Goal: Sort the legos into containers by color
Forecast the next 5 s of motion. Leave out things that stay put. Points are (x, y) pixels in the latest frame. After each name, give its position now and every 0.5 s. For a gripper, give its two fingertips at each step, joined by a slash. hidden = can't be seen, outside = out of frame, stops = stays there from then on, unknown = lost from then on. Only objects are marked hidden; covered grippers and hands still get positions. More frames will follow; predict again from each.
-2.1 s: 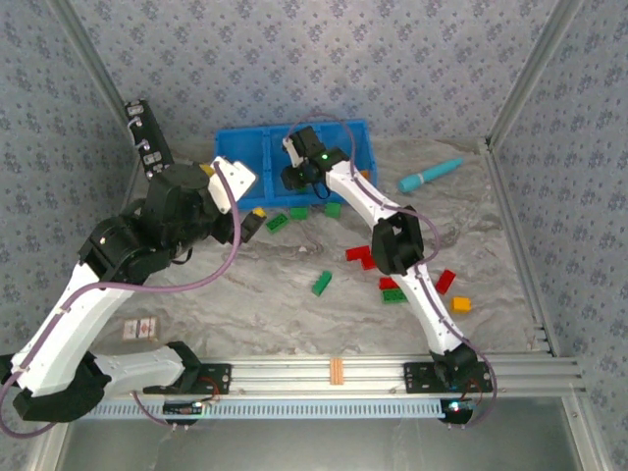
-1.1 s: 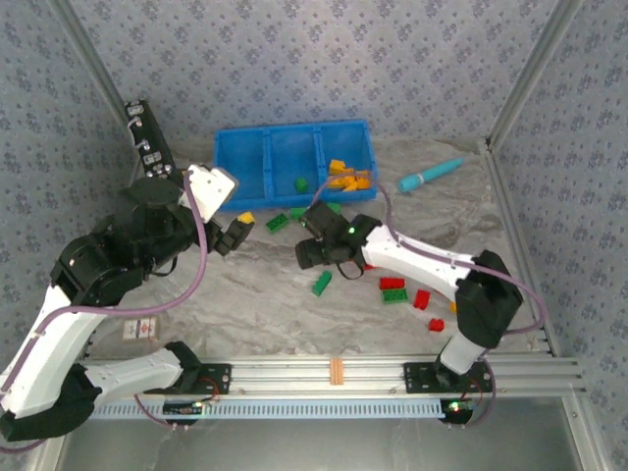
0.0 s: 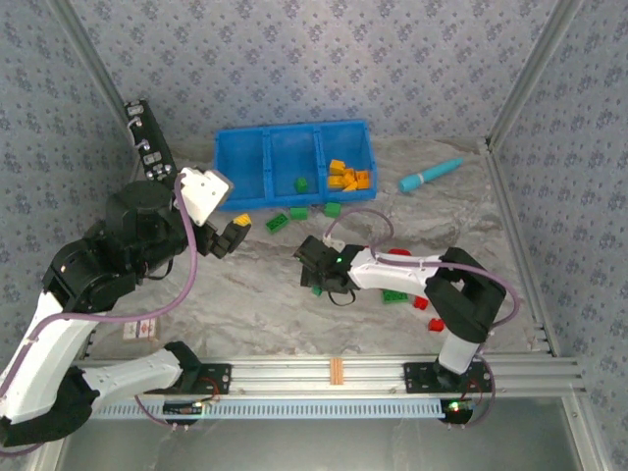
small green brick: (301, 184) (301, 184) (301, 184) hidden hidden (312, 173) stops
long green brick: (322, 283) (322, 284) hidden hidden hidden (291, 187) stops
robot's left gripper: (204, 183)/(244, 215) (204, 183)/(244, 215) (197, 182)/(239, 214) (193, 176)/(237, 208) (192, 175)/(236, 207) (191, 177)/(235, 209) (199, 177)/(241, 209) (206, 174)/(247, 206) (210, 173)/(251, 205) (202, 173)/(244, 205) (195, 174)/(238, 206)
robot's right gripper: (311, 277)/(334, 280) (320, 278)/(330, 279) (306, 214)/(313, 214) (291, 175)/(298, 173) (292, 184)/(312, 177) (350, 240)/(382, 233) (383, 294)/(417, 297) (382, 291)/(416, 294) (378, 290)/(408, 290) (380, 293)/(401, 293) (362, 256)/(383, 254)

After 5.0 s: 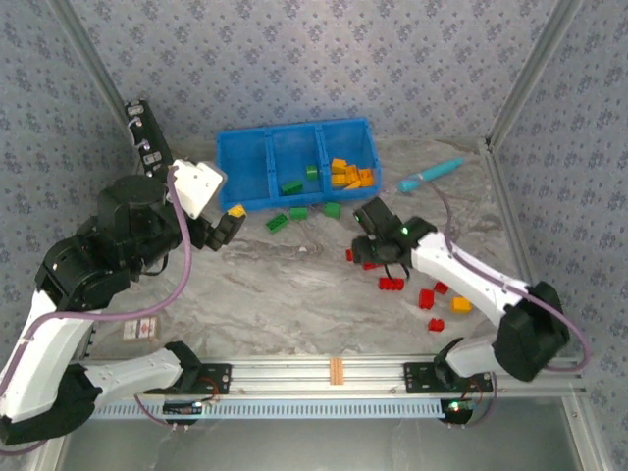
robot's right gripper: (361, 253)/(382, 252) (293, 167)/(312, 163) (287, 179)/(306, 173) (281, 177)/(307, 168) (311, 212)/(339, 209) (315, 208)/(343, 209) (323, 209)/(345, 210) (333, 211)/(344, 211) (302, 172)/(314, 170) (292, 177)/(305, 174) (292, 186)/(311, 182)

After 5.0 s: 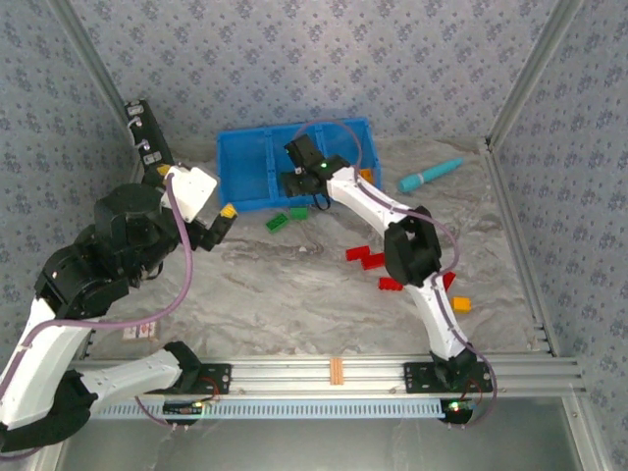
robot's left gripper: (182, 174)/(228, 205) (176, 175)/(223, 205) (173, 176)/(220, 206) (177, 174)/(224, 204) (175, 173)/(222, 203) (172, 171)/(220, 201) (178, 169)/(225, 199) (188, 171)/(233, 200) (186, 172)/(231, 202) (169, 176)/(217, 205) (167, 179)/(215, 208)
robot's right gripper: (292, 186)/(311, 182) (284, 206)/(310, 204) (286, 210)/(310, 210) (295, 210)/(314, 210) (307, 215)/(320, 214) (291, 168)/(305, 167) (292, 173)/(311, 171) (287, 193)/(312, 189) (262, 216)/(290, 217) (264, 219)/(292, 222) (276, 222)/(297, 224)

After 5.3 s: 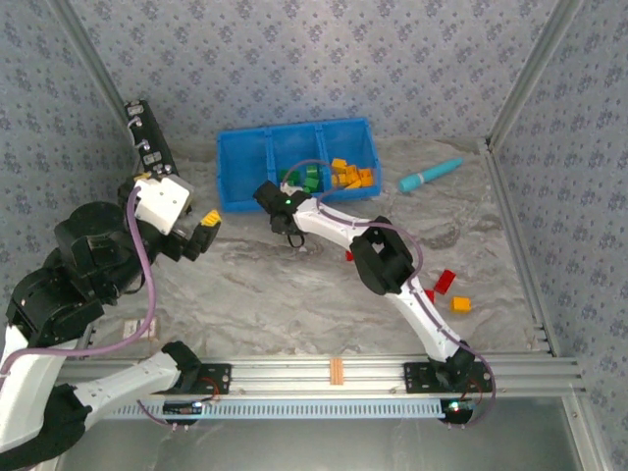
robot's left gripper: (169, 180)/(216, 210) (169, 181)/(216, 210) (169, 181)/(216, 210) (170, 177)/(218, 207) (176, 176)/(222, 205) (177, 176)/(223, 206) (178, 178)/(224, 208) (178, 179)/(224, 208) (181, 178)/(227, 208) (187, 177)/(231, 207) (189, 176)/(233, 206)
robot's right gripper: (286, 223)/(299, 224) (307, 227)/(316, 227) (300, 207)/(310, 205) (299, 179)/(308, 177) (293, 182)/(310, 179) (342, 205)/(369, 200) (412, 289)/(440, 296) (416, 307)/(442, 318) (413, 297)/(437, 307) (417, 295)/(436, 303) (419, 294)/(431, 299)

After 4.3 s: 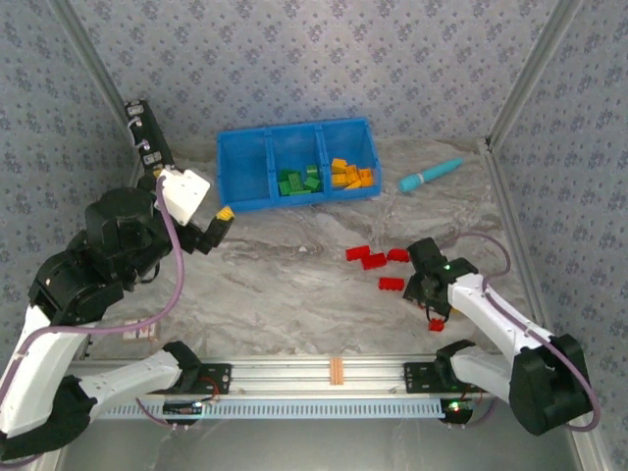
small red brick: (426, 299) hidden hidden hidden hidden hidden hidden (243, 179) (251, 189) (255, 189) (259, 189)
robot's left gripper: (184, 177)/(229, 207) (190, 176)/(233, 206) (189, 176)/(233, 206) (194, 176)/(237, 204) (212, 191)/(252, 213) (197, 203)/(238, 220) (198, 213)/(238, 226) (197, 213)/(237, 225) (202, 214)/(241, 224) (244, 215)/(279, 229) (316, 232)/(333, 258)
robot's right gripper: (415, 295)/(436, 304) (418, 294)/(434, 301) (420, 294)/(430, 298) (398, 239)/(408, 242) (330, 160)/(340, 159) (262, 165)/(270, 162) (239, 174)/(247, 171) (242, 175)/(249, 171) (238, 177)/(254, 167) (276, 153)/(297, 139) (384, 201)/(413, 195)

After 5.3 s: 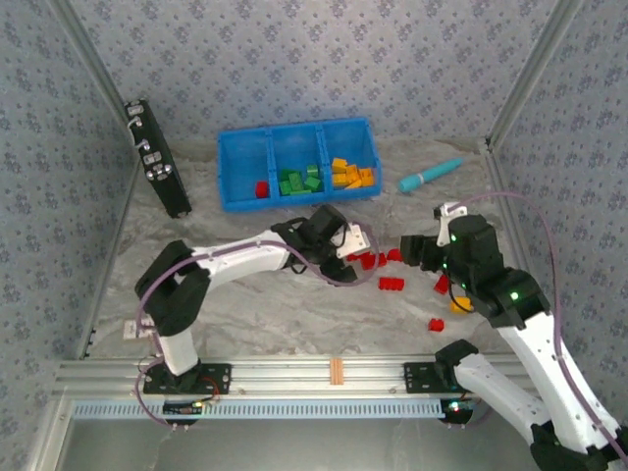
long red brick: (357, 253) (358, 253) (359, 250) (357, 246) (353, 242) hidden hidden hidden (249, 190) stops
robot's left gripper: (342, 249)/(352, 273) (357, 248)/(365, 267) (349, 242)/(356, 256) (351, 250)/(354, 255) (333, 235)/(336, 239) (264, 166)/(271, 169) (239, 181)/(245, 182) (235, 185)/(258, 188) (292, 162)/(311, 183) (347, 230)/(351, 252) (366, 253)/(369, 274)
robot's right gripper: (407, 238)/(437, 237) (399, 268)/(427, 264) (398, 281)/(426, 274) (398, 278)/(426, 272) (397, 254)/(428, 245) (392, 228)/(424, 216) (392, 218)/(425, 205) (391, 215)/(425, 203) (390, 210)/(424, 198) (406, 208)/(443, 196) (412, 215)/(450, 202)

